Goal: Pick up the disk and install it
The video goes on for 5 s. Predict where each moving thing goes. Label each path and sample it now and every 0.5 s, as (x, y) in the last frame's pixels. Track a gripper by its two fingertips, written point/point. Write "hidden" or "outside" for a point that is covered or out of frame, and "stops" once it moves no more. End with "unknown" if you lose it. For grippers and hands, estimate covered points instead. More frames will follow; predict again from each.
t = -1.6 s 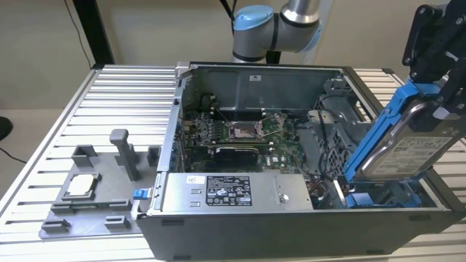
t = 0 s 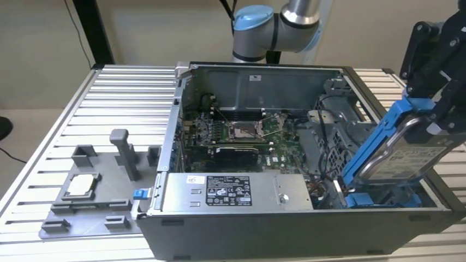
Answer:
hard disk in blue caddy: (406, 145) (404, 147) (402, 150) (401, 152) (400, 152) (400, 153) (398, 154) (397, 155) (394, 157) (386, 167) (378, 178)
gripper: (407, 129)/(407, 129) (407, 132)/(407, 132) (403, 136)/(403, 136) (403, 138)/(403, 138) (402, 140)/(402, 140) (402, 141)/(402, 141) (400, 141)/(400, 141) (398, 140)/(398, 140) (397, 142)/(397, 142) (395, 146)/(395, 146) (394, 147)/(394, 147)

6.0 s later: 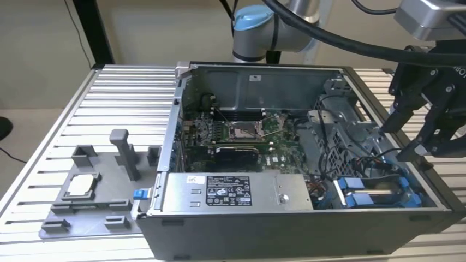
gripper: (387, 113)/(421, 167) (387, 110)/(419, 164) (386, 109)/(413, 163) (387, 109)/(413, 163) (387, 109)/(413, 163) (386, 110)/(412, 163) (384, 114)/(409, 168) (386, 119)/(409, 171) (387, 123)/(410, 175) (387, 127)/(408, 178) (386, 126)/(405, 178)

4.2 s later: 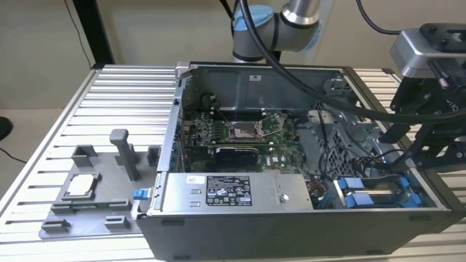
gripper: (388, 125)/(410, 177) (386, 127)/(407, 179) (386, 126)/(405, 177) (384, 128)/(402, 179) (383, 127)/(401, 179) (381, 126)/(396, 177) (382, 130)/(394, 181) (383, 134)/(390, 183) (382, 135)/(388, 184) (381, 131)/(385, 180) (380, 130)/(384, 179)

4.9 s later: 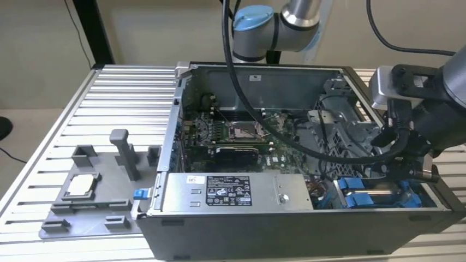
gripper: (380, 130)/(384, 179) (380, 130)/(383, 179) (375, 131)/(379, 180) (376, 133)/(380, 183) (374, 133)/(379, 184) (374, 134)/(379, 184) (374, 134)/(379, 184) (374, 134)/(379, 184) (373, 134)/(379, 184) (373, 134)/(379, 184) (371, 160)/(371, 160)

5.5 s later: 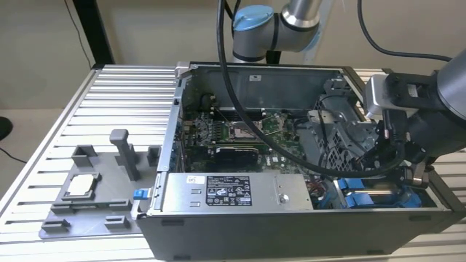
gripper: (371, 160)/(371, 160) (370, 161)/(370, 161) (367, 165)/(367, 165) (369, 172)/(369, 172) (365, 173)/(365, 173) (363, 168)/(363, 168) (358, 168)/(358, 168) (357, 168)/(357, 168) (361, 168)/(361, 168) stops

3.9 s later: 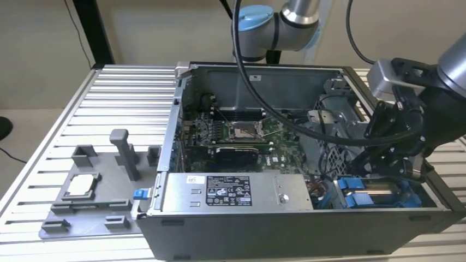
gripper: (359, 167)/(359, 167) (363, 166)/(363, 166) (363, 166)/(363, 166) (366, 165)/(366, 165) (372, 162)/(372, 162) (375, 158)/(375, 158) (382, 157)/(382, 157) (389, 156)/(389, 156) (390, 159)/(390, 159) (391, 159)/(391, 159) (388, 132)/(401, 182)

